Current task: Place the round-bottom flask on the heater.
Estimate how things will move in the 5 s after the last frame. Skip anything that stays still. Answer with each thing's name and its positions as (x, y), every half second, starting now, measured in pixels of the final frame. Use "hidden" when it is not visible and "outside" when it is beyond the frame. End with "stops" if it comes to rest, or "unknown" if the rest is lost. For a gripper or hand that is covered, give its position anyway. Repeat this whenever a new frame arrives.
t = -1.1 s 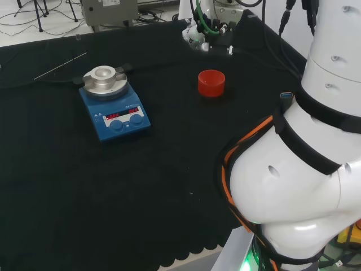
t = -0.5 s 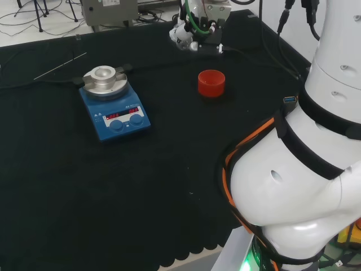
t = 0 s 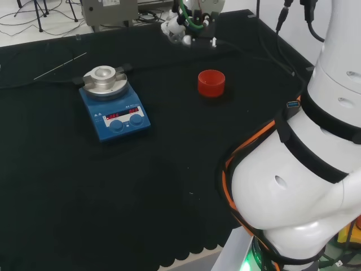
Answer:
clear glass round-bottom flask: (174, 35) (143, 40) (119, 45) (106, 51) (99, 56) (95, 61) (95, 63) (98, 65) (101, 67) stops
robot's hand: (168, 26) (139, 31) (110, 35) (95, 41) (88, 47) (85, 54) (85, 55) (91, 57) (92, 58) (97, 60) (98, 62)

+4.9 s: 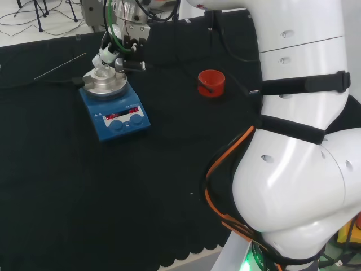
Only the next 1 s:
robot's hand: (98, 62) (99, 60) (98, 52)

